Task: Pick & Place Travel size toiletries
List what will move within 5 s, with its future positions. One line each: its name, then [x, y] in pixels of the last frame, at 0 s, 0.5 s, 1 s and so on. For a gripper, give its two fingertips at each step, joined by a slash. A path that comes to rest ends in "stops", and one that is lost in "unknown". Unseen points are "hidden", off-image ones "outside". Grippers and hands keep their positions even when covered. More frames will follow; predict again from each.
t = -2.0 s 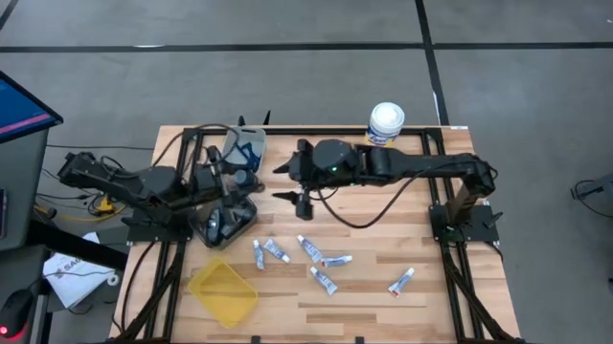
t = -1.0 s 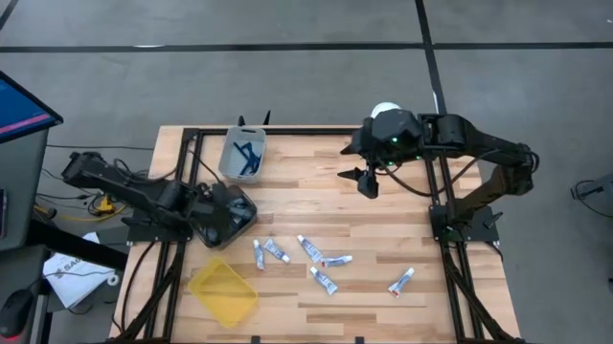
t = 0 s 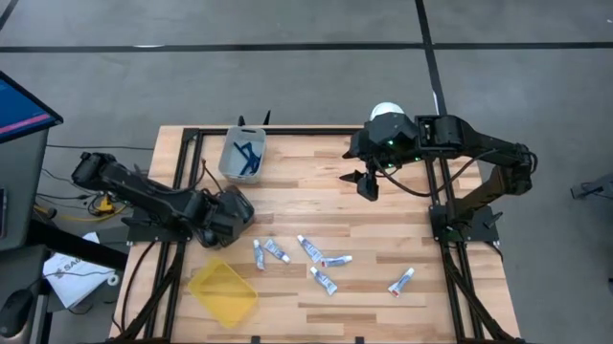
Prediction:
travel toothpaste tube: [401, 282] [401, 282] [401, 282] [401, 282] [401, 282] hidden hidden hidden [341, 249] [313, 219] [307, 222]
robot's left gripper: [220, 210]/[230, 226] [243, 207]/[254, 221] [282, 212]/[285, 231] [278, 211]/[279, 229] [259, 193]/[257, 211] [261, 199]/[258, 217] [261, 201]/[257, 218] [261, 201]/[257, 218] [261, 201]/[257, 218] [279, 199]/[275, 222] [292, 204]/[288, 229]
robot's right gripper: [341, 177]/[344, 158] [341, 184]/[343, 164] [411, 156]/[412, 136] [418, 215]/[419, 203] [418, 265]/[414, 253] [412, 283]/[405, 267] [408, 283]/[402, 272] [392, 281]/[391, 279] [342, 258]/[342, 256] [307, 225]/[307, 222] [303, 228]/[303, 225]

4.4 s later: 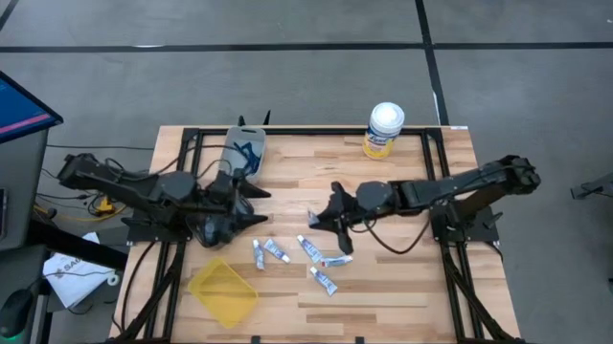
travel toothpaste tube: [314, 219] [306, 220] [311, 232] [315, 245] [317, 252] [318, 253] [318, 254] [320, 259] [322, 263] [322, 262] [312, 261]
robot's left gripper: [272, 197]/[268, 218] [291, 206]/[287, 231] [294, 203]/[289, 228] [298, 226]/[288, 252] [309, 233]/[296, 258] [313, 236]/[298, 260] [318, 239]/[303, 262] [316, 245]/[301, 265] [314, 251]/[301, 267] [310, 256]/[296, 271] [283, 227]/[267, 242]
robot's right gripper: [311, 227]/[311, 224] [303, 227]/[303, 224] [303, 231]/[303, 228] [310, 254]/[309, 251] [312, 259]/[310, 256] [313, 261]/[311, 258] [313, 261]/[311, 258] [316, 265]/[314, 262] [320, 272]/[318, 269] [320, 269]/[318, 266] [314, 264]/[313, 261]

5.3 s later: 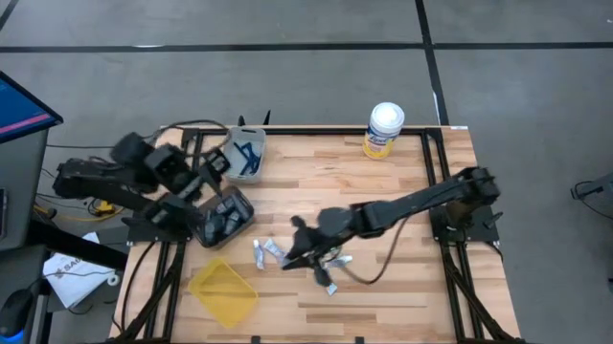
travel toothpaste tube: [284, 260] [234, 279] [230, 297] [233, 301] [237, 304] stops
robot's left gripper: [220, 195]/[201, 213] [184, 174]/[166, 193] [185, 174]/[166, 193] [186, 175]/[167, 194] [227, 195]/[214, 211] [269, 192]/[265, 208] [283, 207]/[286, 219] [276, 239]/[278, 249] [268, 230]/[261, 249] [260, 230]/[249, 246] [261, 233]/[250, 248]
robot's right gripper: [285, 267]/[283, 264] [236, 286]/[235, 284] [230, 304]/[229, 301] [237, 306]/[232, 293] [290, 261]/[281, 242] [414, 193]/[413, 190] [439, 185]/[438, 184] [422, 205]/[421, 205] stops

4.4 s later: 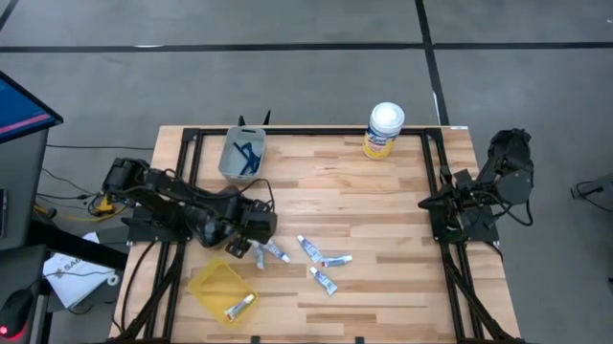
travel toothpaste tube: [259, 254] [259, 255] [259, 255] [260, 255] [274, 255] [276, 257] [277, 257] [276, 257] [274, 255] [244, 283] [225, 303]
robot's left gripper: [261, 227]/[251, 244] [262, 233]/[251, 248] [264, 237]/[257, 248] [261, 243]/[256, 249] [261, 245]/[259, 247] [270, 244]/[262, 256] [269, 249]/[264, 260] [268, 253]/[267, 257] [273, 252]/[272, 255] [224, 292]/[222, 296] [215, 298]/[214, 302]

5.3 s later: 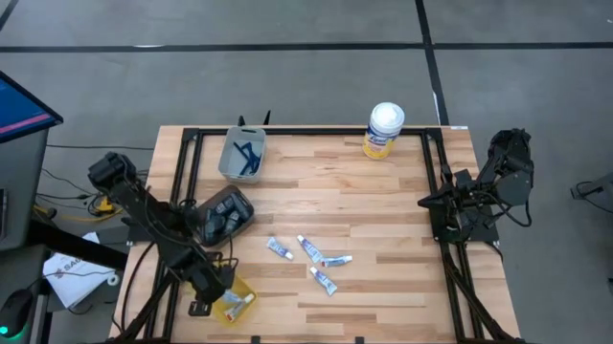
travel toothpaste tube: [336, 261] [336, 261] [336, 261] [336, 261] [336, 261] [336, 262] [322, 248] [299, 233] [290, 229] stops
robot's left gripper: [216, 293]/[214, 298] [220, 294]/[222, 308] [259, 261]/[258, 270] [255, 246]/[253, 257] [253, 249]/[251, 260] [253, 249]/[251, 260] [257, 235]/[256, 248] [267, 224]/[268, 232] [271, 221]/[273, 228] [280, 227]/[281, 234] [279, 226]/[280, 232]
robot's right gripper: [419, 204]/[419, 204] [418, 203]/[418, 203] [392, 218]/[392, 218] [356, 261]/[355, 248] [347, 266]/[346, 254] [347, 264]/[346, 258] [340, 256]/[339, 254] [309, 235]/[309, 232] [299, 229]/[299, 226] stops

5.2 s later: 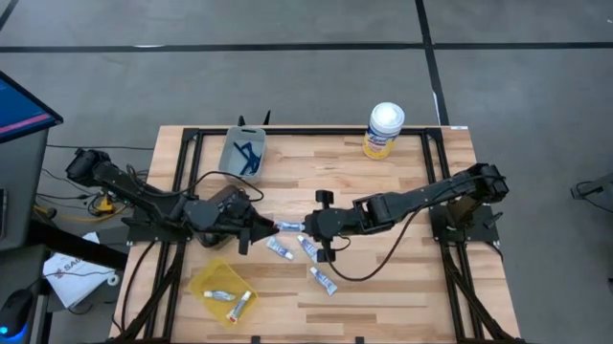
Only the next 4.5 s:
travel toothpaste tube: [290, 226] [290, 228] [285, 238] [257, 270] [223, 294] [224, 300] stops
robot's left gripper: [279, 227]/[279, 231] [279, 229]/[279, 229] [278, 233]/[278, 233] [251, 265]/[251, 265] [218, 289]/[218, 289] [219, 288]/[220, 291] [240, 279]/[238, 286] [275, 214]/[279, 225] [292, 240]/[291, 255] [294, 248]/[292, 263]
robot's right gripper: [302, 228]/[302, 225] [302, 230]/[302, 226] [302, 238]/[302, 220] [324, 259]/[322, 238] [330, 263]/[328, 243] [330, 263]/[329, 243] [334, 261]/[333, 241] [337, 260]/[336, 240] stops

